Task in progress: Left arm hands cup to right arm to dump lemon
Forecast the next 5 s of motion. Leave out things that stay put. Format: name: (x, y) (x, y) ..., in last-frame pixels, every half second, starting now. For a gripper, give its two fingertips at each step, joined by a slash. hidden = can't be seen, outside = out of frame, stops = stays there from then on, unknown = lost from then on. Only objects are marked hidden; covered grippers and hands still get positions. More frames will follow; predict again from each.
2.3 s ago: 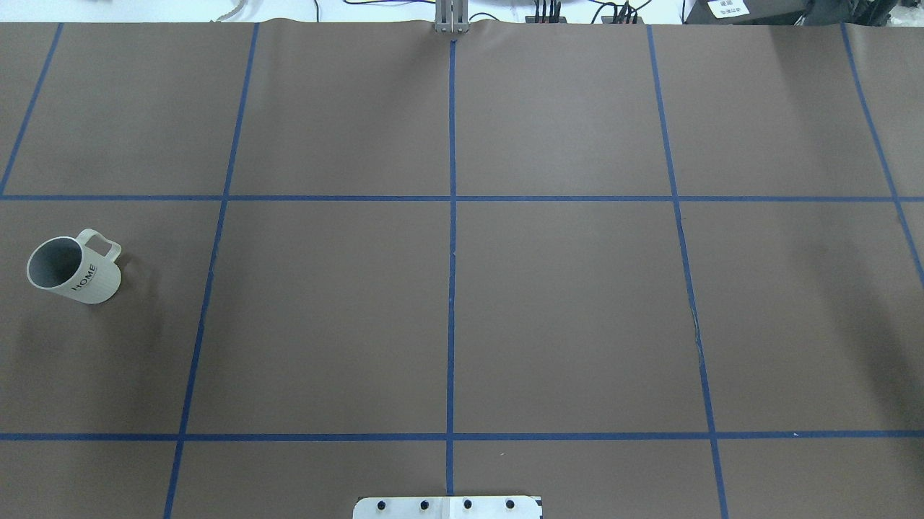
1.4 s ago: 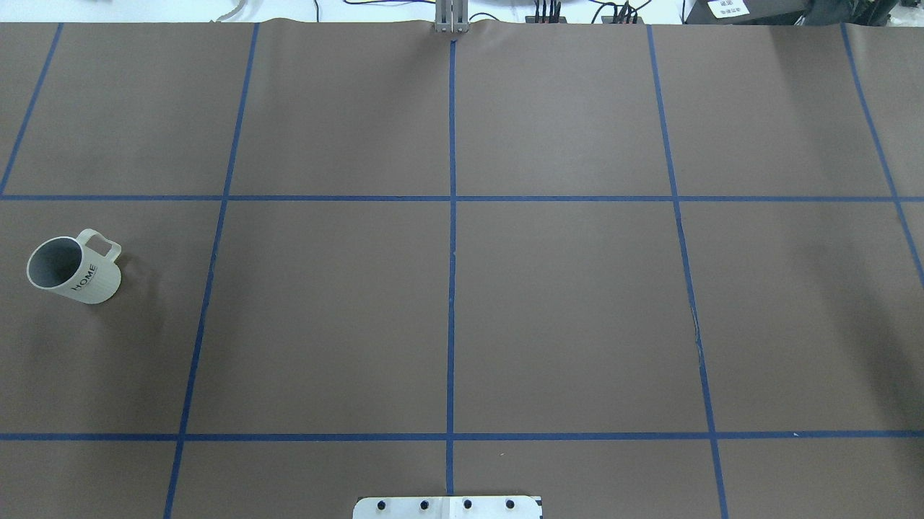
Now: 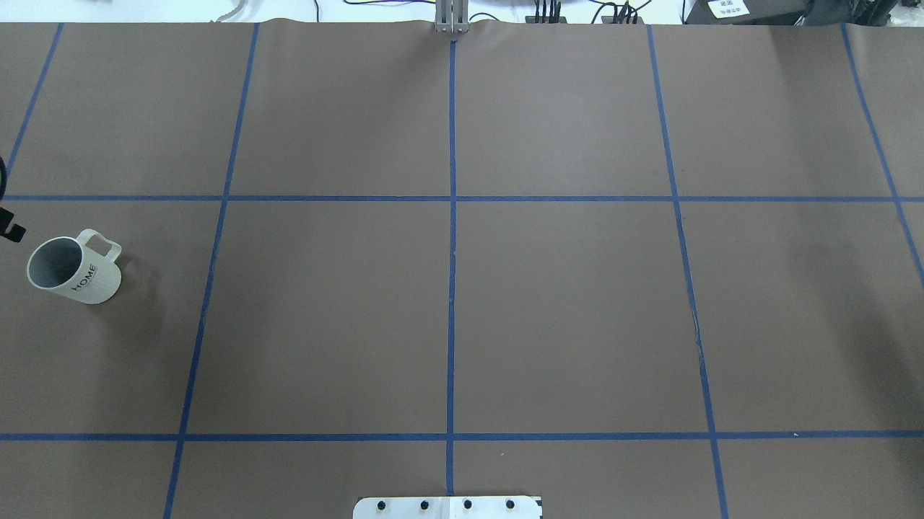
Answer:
white HOME mug: (75, 268) (75, 268) (75, 268) (84, 271) (127, 241) (199, 199) (279, 176) (380, 152) (448, 131) (479, 116) (496, 109)
robot's left gripper: outside/(23, 239) (8, 260)/(57, 273) (23, 274)/(67, 288) (53, 281)/(60, 284) (101, 254)/(103, 254) (168, 205)/(170, 205) (262, 196)/(265, 195) (357, 172)/(359, 170) (438, 152)/(440, 150) (465, 136)/(466, 134) (485, 129)/(487, 127)
robot's right gripper: outside outside outside outside outside (898, 219)/outside (844, 174)/(886, 153) (742, 151)/(790, 133) (643, 160)/(694, 140) (562, 180)/(615, 160) (518, 192)/(573, 172)

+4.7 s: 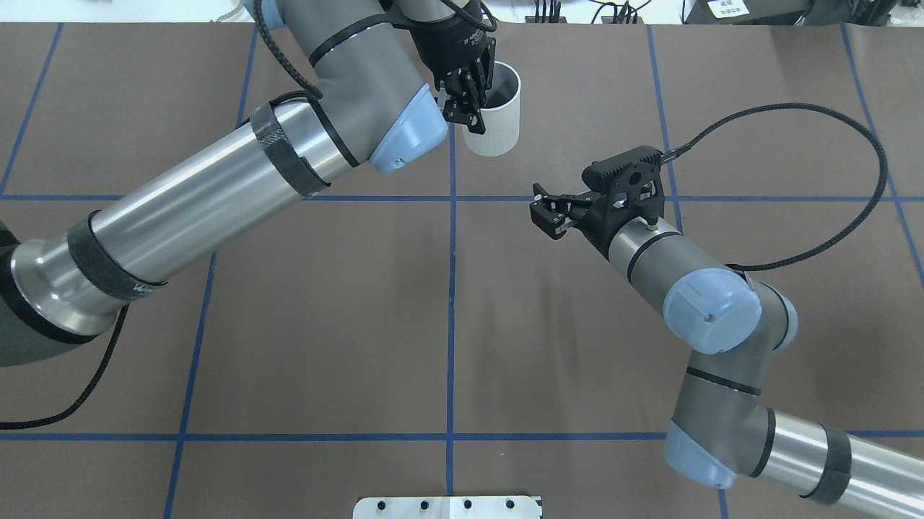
white HOME mug: (491, 110) (500, 108) (509, 125) (514, 137) (518, 146) (523, 153) (527, 158) (528, 160) (529, 160) (530, 161) (543, 156)
robot's left gripper: (479, 132)/(480, 130) (489, 129)/(490, 126) (499, 148)/(500, 145) (504, 159)/(505, 157) (506, 165)/(507, 163) (512, 174)/(513, 172) (518, 180)/(519, 178) (519, 184)/(520, 182) (519, 185)/(520, 182) (514, 187)/(528, 159) (485, 139)/(514, 83)
robot's right gripper: (536, 187)/(591, 167) (509, 195)/(565, 175) (496, 191)/(553, 171) (490, 189)/(548, 169) (492, 186)/(550, 167) (493, 185)/(551, 166) (495, 185)/(553, 166) (495, 185)/(553, 166) (497, 184)/(549, 167) (497, 185)/(549, 168) (509, 183)/(560, 166)

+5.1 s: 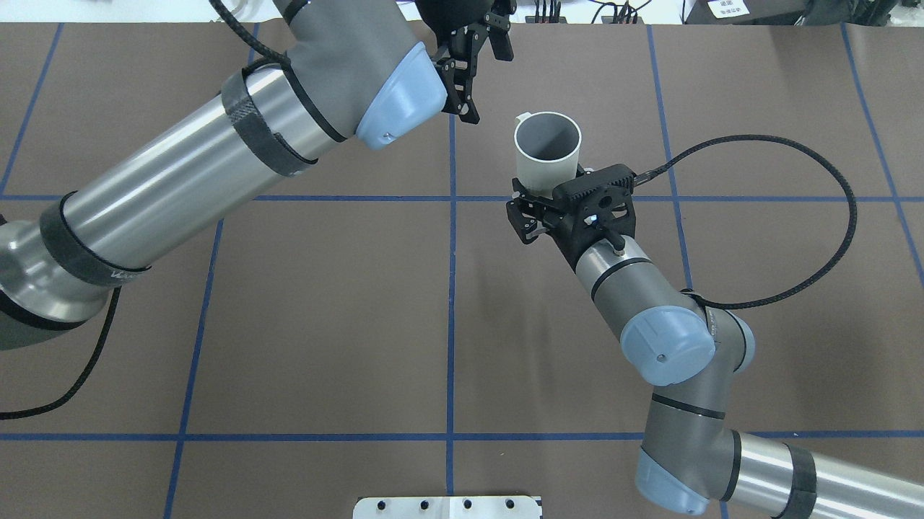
white HOME mug: (547, 154) (673, 153) (810, 159) (886, 177) hidden hidden hidden hidden hidden hidden hidden
robot's left gripper: (475, 123)/(506, 66) (450, 101)/(484, 45) (436, 107)/(471, 54) (426, 117)/(461, 67) (426, 121)/(461, 70) (431, 124)/(467, 73) (434, 121)/(470, 70) (442, 115)/(478, 63) (455, 104)/(492, 49) (446, 83)/(485, 25) (437, 75)/(477, 16)
robot's right gripper: (520, 179)/(571, 163) (634, 174)/(684, 162) (779, 186)/(832, 176) (862, 202)/(911, 198) outside outside outside outside outside outside outside

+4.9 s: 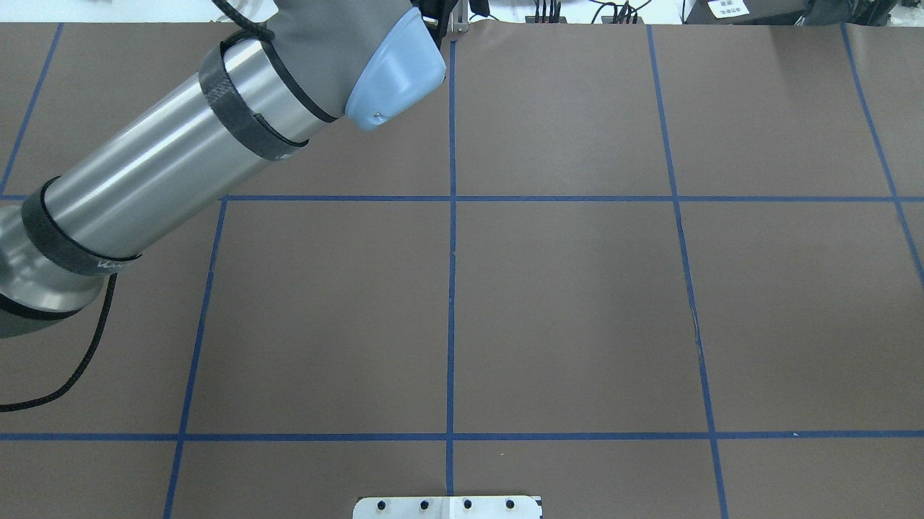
white HOME mug: hidden hidden hidden hidden hidden hidden (859, 160) (743, 148) (627, 136) (548, 154) (500, 160)
robot's left gripper: (438, 76)/(478, 18) (435, 72)/(475, 13) (434, 67)/(475, 8) (436, 64)/(479, 5) (437, 76)/(480, 19) (439, 100)/(482, 47) (428, 111)/(477, 65) (397, 106)/(454, 72) (386, 108)/(445, 81) (404, 112)/(462, 85) (424, 135)/(484, 106)
robot's right gripper: outside outside outside outside outside outside (835, 148)/(822, 180) (712, 135)/(735, 156) (583, 147)/(625, 158) (499, 173)/(549, 177) (472, 173)/(524, 174)

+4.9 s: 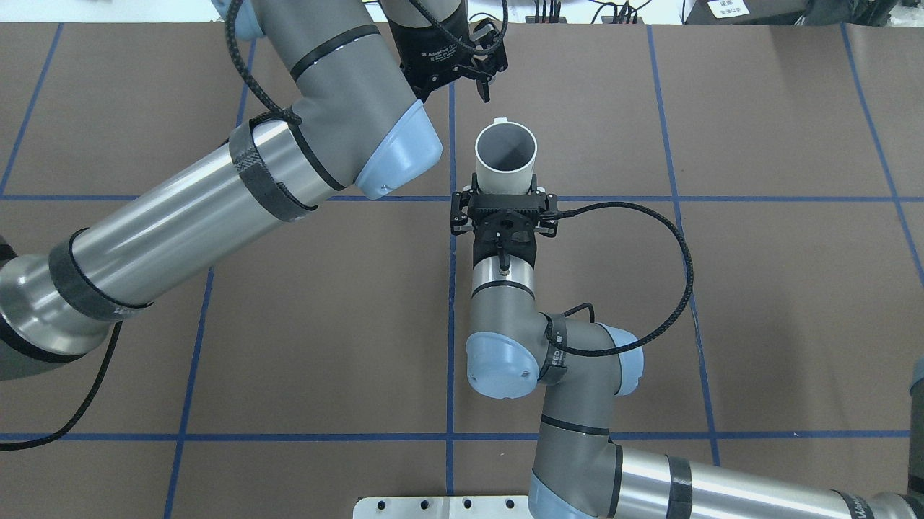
white HOME mug: (505, 160) (489, 160) (487, 163) (489, 164) (489, 164) (490, 163) (491, 163) (491, 163) (492, 162) (490, 147) (462, 120)
robot's left gripper: (420, 126)/(480, 98) (432, 163)/(490, 136) (447, 185)/(503, 160) (446, 176)/(496, 153) (450, 172)/(488, 155) (451, 171)/(483, 157) (456, 170)/(479, 161) (459, 169)/(476, 162) (466, 165)/(468, 164) (465, 159)/(467, 158) (447, 111)/(449, 110)
robot's right gripper: (478, 175)/(530, 176) (466, 171)/(518, 172) (462, 173)/(515, 174) (462, 173)/(515, 175) (462, 173)/(515, 175) (463, 172)/(516, 174) (462, 172)/(516, 175) (462, 172)/(516, 175) (461, 175)/(521, 177) (468, 190)/(527, 190) (476, 196)/(534, 194)

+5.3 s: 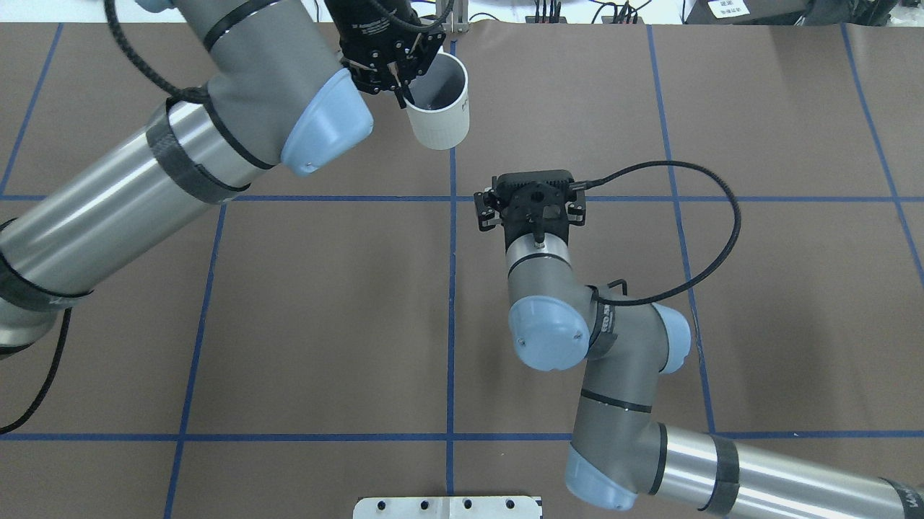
white HOME mug: (436, 102) (331, 137) (228, 172) (153, 201) (87, 229) (77, 239) (66, 248) (62, 255) (65, 258) (68, 261) (71, 265)
robot's left gripper: (414, 102)/(417, 101) (308, 133)/(311, 132) (208, 174)/(210, 174) (113, 201)/(115, 201) (58, 228)/(60, 228) (40, 237)/(42, 237) (29, 252)/(31, 252) (30, 252)/(32, 253) (34, 257)/(36, 257) (39, 260)/(41, 260) (40, 259)/(43, 260)
robot's right gripper: (497, 179)/(555, 175) (552, 140)/(609, 140) (660, 113)/(716, 111) (797, 136)/(852, 134) (913, 173)/outside outside stops

